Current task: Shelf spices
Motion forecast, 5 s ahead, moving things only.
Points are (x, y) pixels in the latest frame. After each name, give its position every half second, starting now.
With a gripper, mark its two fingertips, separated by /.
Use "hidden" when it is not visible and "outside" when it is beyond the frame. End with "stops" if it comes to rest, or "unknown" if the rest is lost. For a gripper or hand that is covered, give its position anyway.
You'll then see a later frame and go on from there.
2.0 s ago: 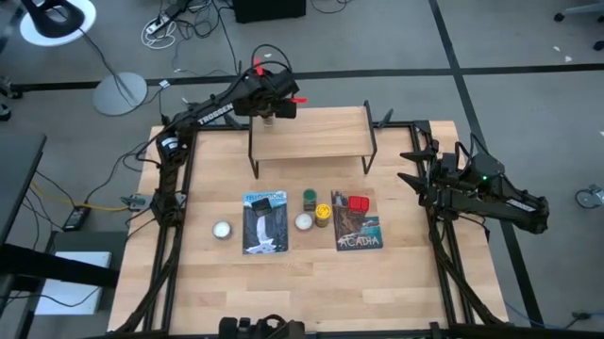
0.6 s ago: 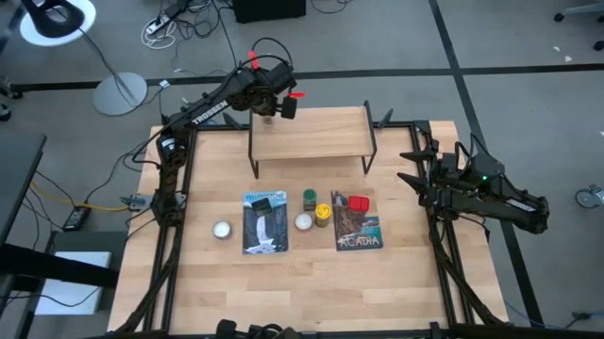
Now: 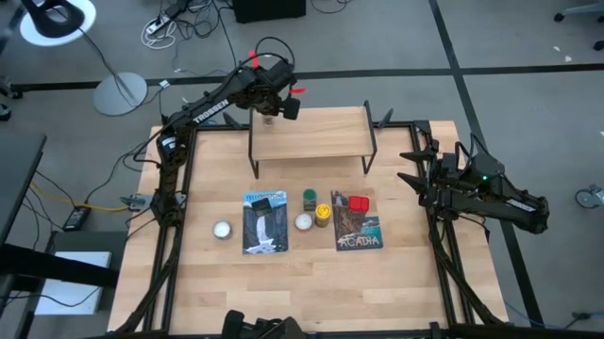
robot's left gripper: (274, 109)/(274, 109) (275, 111)/(275, 111) (272, 111)/(272, 111) (270, 110)/(270, 110) (293, 111)/(295, 112) (283, 165)/(286, 173) (299, 191)/(303, 199) (297, 207)/(302, 214) (286, 187)/(288, 193) (254, 160)/(255, 165) (269, 187)/(270, 191)

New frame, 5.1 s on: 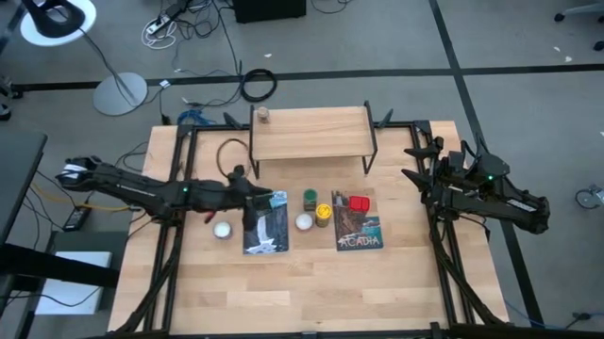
black spice tin: (261, 206) (261, 206) hidden hidden hidden hidden (284, 110) stops
robot's left gripper: (273, 192)/(274, 196) (260, 192)/(265, 208) (259, 198)/(265, 216) (261, 201)/(264, 210) (276, 168)/(278, 176) (279, 117)/(281, 125) (285, 107)/(285, 114) stops

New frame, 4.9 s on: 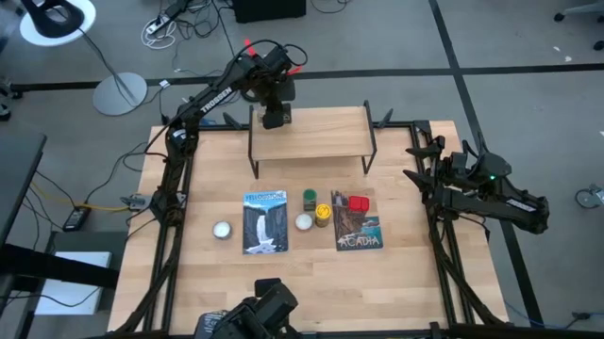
robot's left gripper: (281, 109)/(282, 115) (280, 109)/(281, 119) (281, 108)/(282, 118) (280, 100)/(282, 111) (298, 112)/(298, 125) (311, 160)/(309, 174) (311, 183)/(311, 197) (312, 188)/(311, 204) (310, 185)/(310, 205) (310, 192)/(309, 207) (312, 195)/(311, 206)

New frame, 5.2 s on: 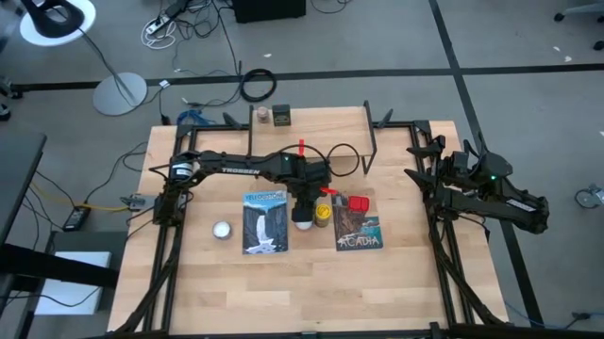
green-lidded spice jar: (310, 200) (313, 194) (309, 157) (305, 121) (306, 123) (307, 126) (307, 125) (307, 125) (307, 125) (306, 123) (306, 119)
robot's left gripper: (311, 195)/(311, 206) (314, 184)/(313, 197) (308, 135)/(309, 149) (302, 113)/(303, 124) (303, 119)/(304, 130) (305, 112)/(307, 129) (309, 95)/(313, 114) (314, 121)/(314, 127) (311, 133)/(311, 133) (306, 130)/(306, 130) (302, 124)/(302, 124)

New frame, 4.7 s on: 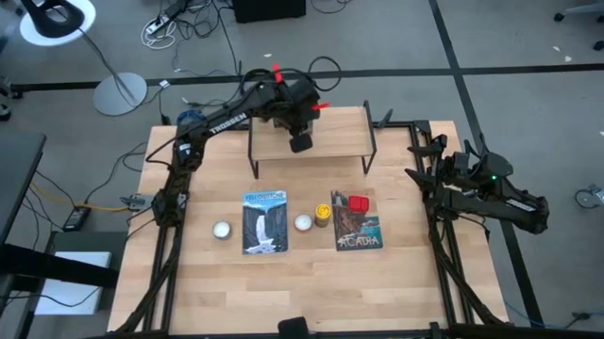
robot's left gripper: (304, 127)/(304, 127) (302, 123)/(302, 123) (310, 125)/(310, 125) (314, 129)/(314, 129) (317, 126)/(317, 126) (287, 88)/(287, 88) (243, 92)/(243, 92) (235, 127)/(235, 127) (244, 143)/(244, 143) (241, 143)/(241, 143) (228, 138)/(228, 138)
robot's right gripper: (405, 169)/(408, 149) (405, 169)/(408, 149) (405, 169)/(408, 149) (405, 169)/(408, 149) (405, 169)/(408, 149) (394, 164)/(397, 144) (346, 138)/(353, 126) (322, 113)/(322, 113) (323, 113)/(323, 113) (327, 110)/(327, 110) (327, 109)/(327, 109)

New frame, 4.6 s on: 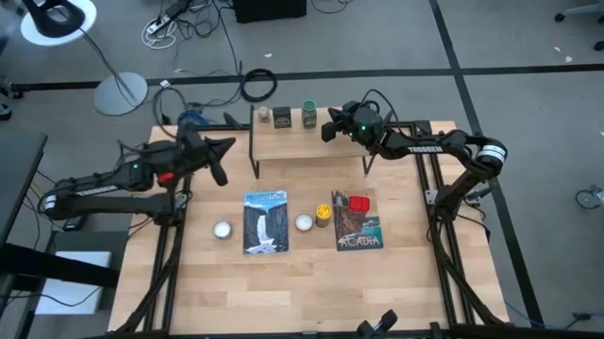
robot's right gripper: (328, 110)/(328, 110) (326, 110)/(326, 110) (314, 117)/(314, 117) (308, 121)/(308, 121) (314, 124)/(314, 124) (310, 128)/(310, 128) (309, 130)/(309, 130) (304, 139)/(304, 139) (302, 133)/(302, 133) (302, 128)/(302, 128) (302, 124)/(302, 124)

